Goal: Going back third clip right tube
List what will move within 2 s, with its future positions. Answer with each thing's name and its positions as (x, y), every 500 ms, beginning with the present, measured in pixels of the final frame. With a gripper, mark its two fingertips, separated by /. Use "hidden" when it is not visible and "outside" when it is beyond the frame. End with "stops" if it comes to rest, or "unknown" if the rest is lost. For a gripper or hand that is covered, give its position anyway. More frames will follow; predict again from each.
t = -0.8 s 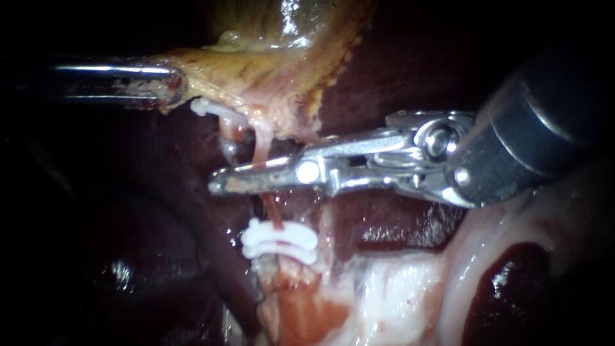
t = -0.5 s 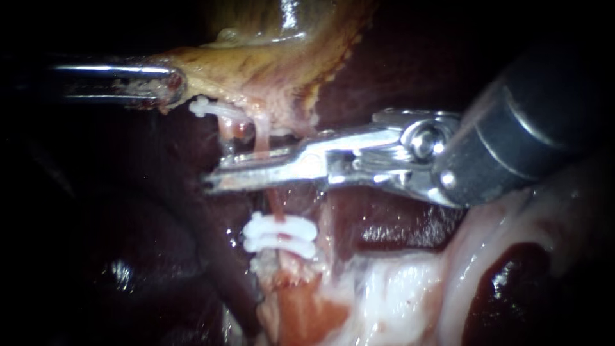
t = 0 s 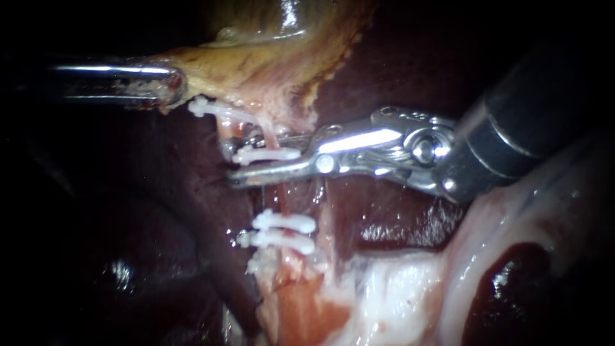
white surgical clip: (266, 155) (267, 155) (279, 157) (292, 160) (299, 161)
yellow gallbladder: (271, 54) (271, 54) (279, 55) (288, 57) (293, 58)
left gripper: (183, 78)/(181, 98) (182, 80)/(180, 100) (206, 95)/(204, 113) (231, 109)/(228, 127) (246, 118)/(243, 135)
right gripper: (229, 145)/(230, 179) (287, 145)/(280, 203) (321, 151)/(317, 211) (355, 157)/(354, 220) (375, 161)/(376, 225)

